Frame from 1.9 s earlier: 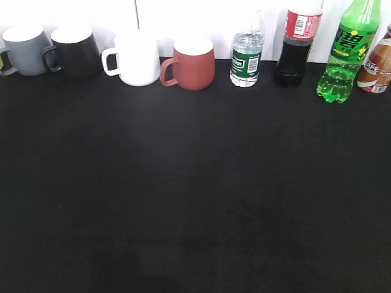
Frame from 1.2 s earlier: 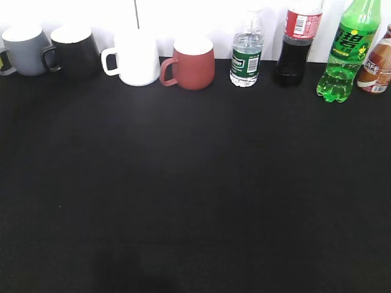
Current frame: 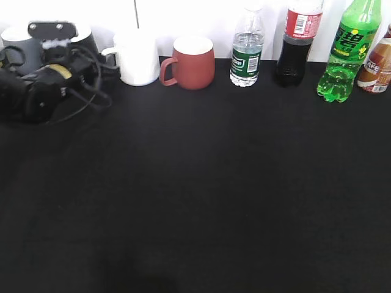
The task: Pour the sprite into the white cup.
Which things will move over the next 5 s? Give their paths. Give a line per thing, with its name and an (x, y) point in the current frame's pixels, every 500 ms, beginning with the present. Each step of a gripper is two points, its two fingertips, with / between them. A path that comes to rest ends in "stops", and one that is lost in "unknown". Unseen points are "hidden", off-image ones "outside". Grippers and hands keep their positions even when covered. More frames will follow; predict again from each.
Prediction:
white mug: (134, 57) (136, 56) (140, 55) (134, 43) (128, 31) (128, 46) (128, 60) (129, 73) (130, 73) (132, 74) (145, 87)
green Sprite bottle: (351, 46) (351, 46) (351, 46) (351, 46) (351, 46) (351, 46) (351, 46) (351, 46) (351, 46) (349, 46) (320, 38)
robot's left gripper: (93, 62)/(111, 61) (103, 58)/(117, 58) (105, 55)/(121, 55) (112, 51)/(115, 51) (91, 16)/(94, 16) (88, 48)/(92, 48) (91, 48)/(94, 49) (93, 49)/(96, 49) (94, 49)/(97, 50) (96, 50)/(99, 50) (106, 53)/(109, 54)
robot's right gripper: outside outside outside outside outside outside (362, 74)/outside (331, 77)/(370, 78) (327, 66)/(362, 69) (322, 64)/(350, 66) (343, 57)/(370, 55)

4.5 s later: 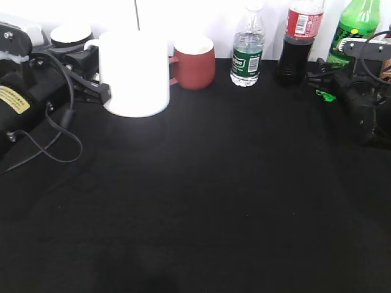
white mug: (131, 74) (145, 87) (158, 100) (164, 109) (166, 117) (167, 119) (169, 122) (169, 124) stops
green Sprite bottle: (350, 46) (321, 39) (293, 31) (272, 33) (257, 43) (255, 42) (254, 42) stops
robot's left gripper: (96, 50)/(98, 50) (106, 53)/(109, 54) (130, 60)/(132, 61) (143, 69)/(144, 71) (141, 74)/(143, 75) (141, 75)/(143, 76) (143, 77)/(145, 78) (144, 79)/(146, 80) stops
robot's right gripper: (322, 64)/(350, 66) (343, 57)/(370, 55) (288, 62)/(310, 39) (288, 50)/(299, 19) (282, 40)/(289, 9) (281, 28)/outside (281, 26)/outside stops

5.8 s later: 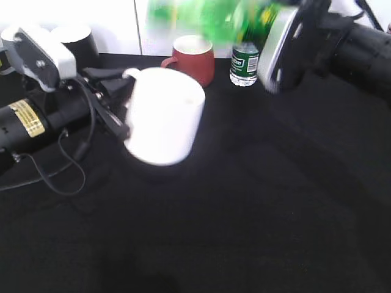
white mug: (164, 116) (116, 66) (121, 60) (129, 60) (132, 61) stops
green Sprite bottle: (226, 17) (290, 22) (339, 29) (344, 28) (348, 27) (357, 32) (356, 42) (344, 45) stops
robot's left gripper: (137, 75)/(138, 77) (73, 44)/(76, 44) (91, 43)/(93, 43) (105, 42)/(107, 43) (106, 48)/(115, 50) (79, 55)/(92, 58) (61, 36)/(77, 40) (61, 39)/(77, 42) (45, 57)/(67, 60) outside outside
robot's right gripper: (249, 30)/outside (257, 25)/(280, 19) (312, 36)/(337, 33) (315, 35)/(339, 33) (315, 34)/(340, 33) (340, 28)/(366, 28) (332, 55)/(355, 57) (319, 66)/(352, 67) (335, 74)/(373, 73) outside outside

